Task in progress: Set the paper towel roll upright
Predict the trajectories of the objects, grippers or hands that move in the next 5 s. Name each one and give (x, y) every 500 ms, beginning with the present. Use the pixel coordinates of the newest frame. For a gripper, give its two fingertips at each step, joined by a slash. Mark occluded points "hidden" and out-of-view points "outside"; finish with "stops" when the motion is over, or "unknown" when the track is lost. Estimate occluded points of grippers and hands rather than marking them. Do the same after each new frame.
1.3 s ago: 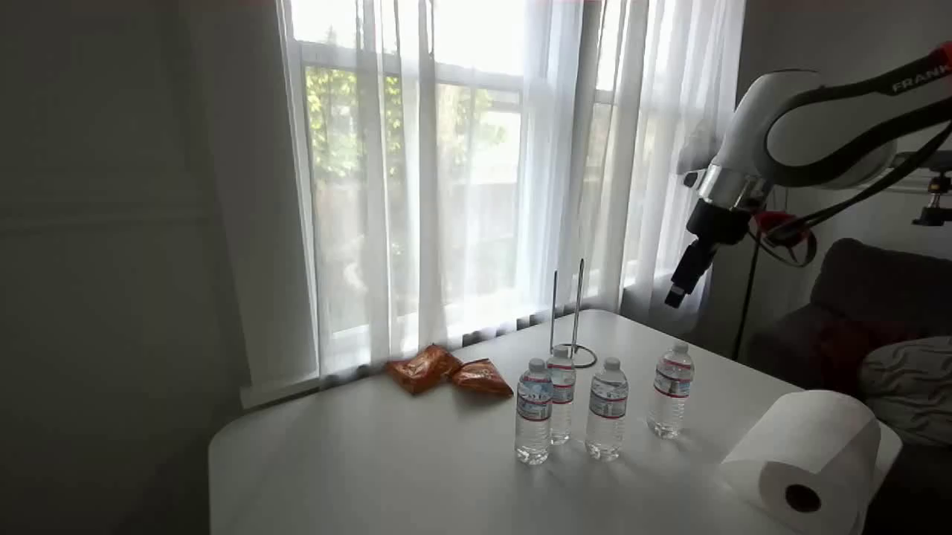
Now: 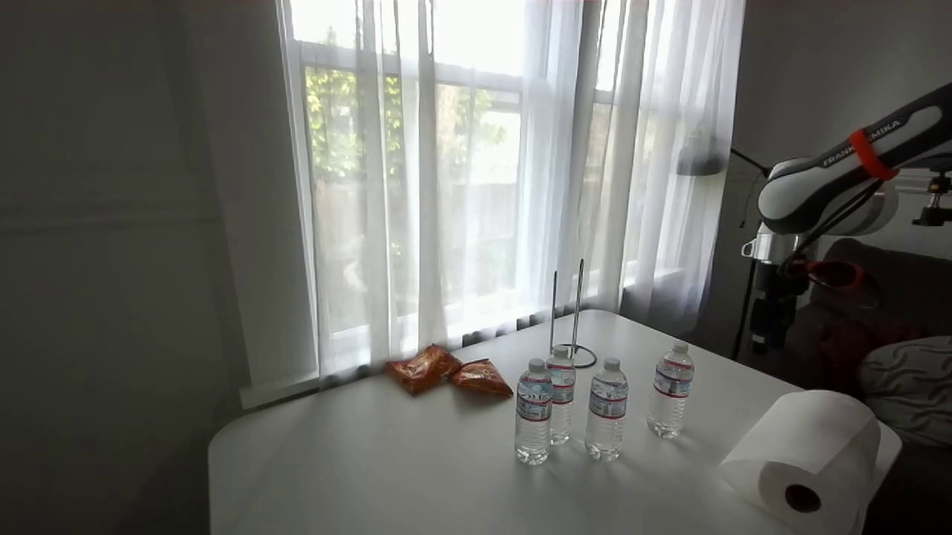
white paper towel roll: (812, 461) (812, 461) (812, 461) (812, 461) (809, 461) (806, 455) (806, 426) (806, 396) (791, 366) (756, 355) (754, 355)
gripper: (777, 347)/(760, 355) (807, 366)/(792, 371) (841, 390)/(825, 389) (849, 405)/(829, 396) (842, 417)/(820, 404) (827, 423)/(805, 406) (812, 411)/(800, 402) (802, 361)/(796, 359) (782, 313)/(777, 316) (750, 304)/(745, 309) (754, 304)/(742, 314)

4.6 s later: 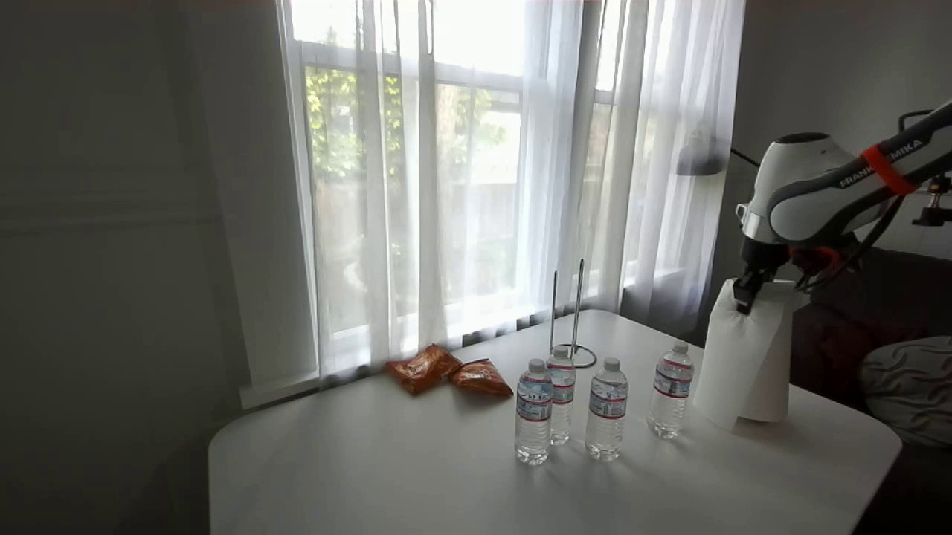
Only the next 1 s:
gripper: (748, 306)/(743, 311) (756, 301)/(742, 313) (769, 281)/(743, 300)

